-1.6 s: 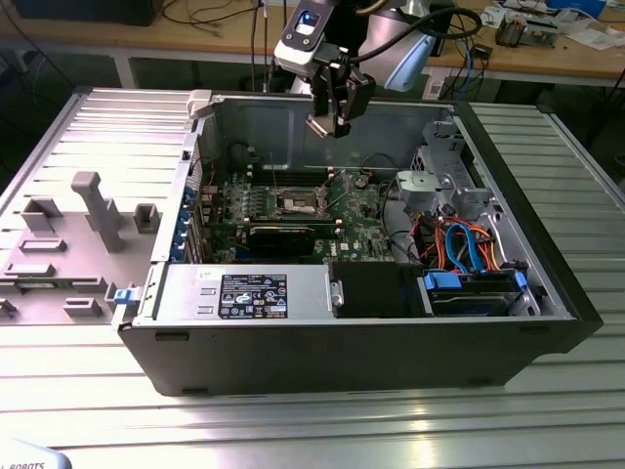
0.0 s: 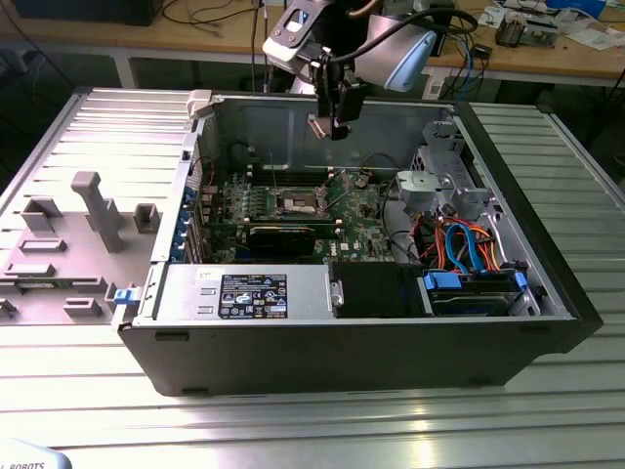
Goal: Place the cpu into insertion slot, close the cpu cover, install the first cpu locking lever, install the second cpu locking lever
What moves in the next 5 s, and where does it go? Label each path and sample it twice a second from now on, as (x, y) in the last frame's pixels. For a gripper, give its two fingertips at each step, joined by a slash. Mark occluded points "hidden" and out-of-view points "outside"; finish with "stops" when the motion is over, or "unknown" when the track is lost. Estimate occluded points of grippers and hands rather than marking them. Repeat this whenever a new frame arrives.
silver square CPU: (328, 124) (328, 125) (328, 129) (326, 133) (323, 137) (320, 141) (318, 145) stops
gripper: (337, 138)/(326, 120) (337, 138)/(326, 120) (336, 142)/(325, 124) (334, 147)/(324, 128) (329, 150)/(321, 132) (325, 154)/(318, 135) (322, 159)/(317, 140) stops

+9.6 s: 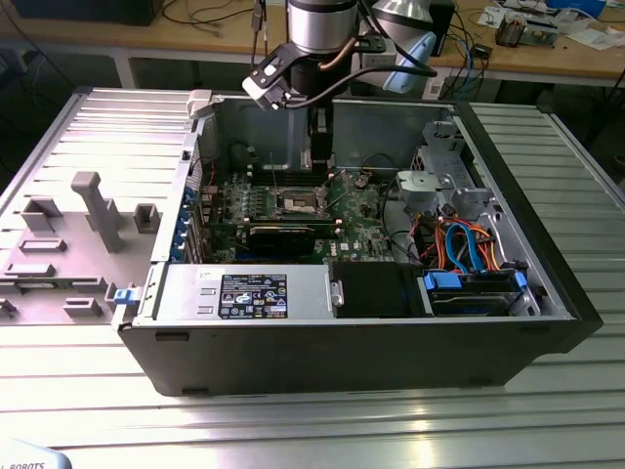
silver square CPU: (317, 159) (313, 164) (308, 169) (305, 174) (305, 178) (304, 183) (304, 185) stops
gripper: (319, 172)/(318, 153) (316, 176)/(314, 157) (308, 181)/(306, 162) (307, 187)/(305, 168) (306, 192)/(304, 173) (305, 196)/(303, 177) stops

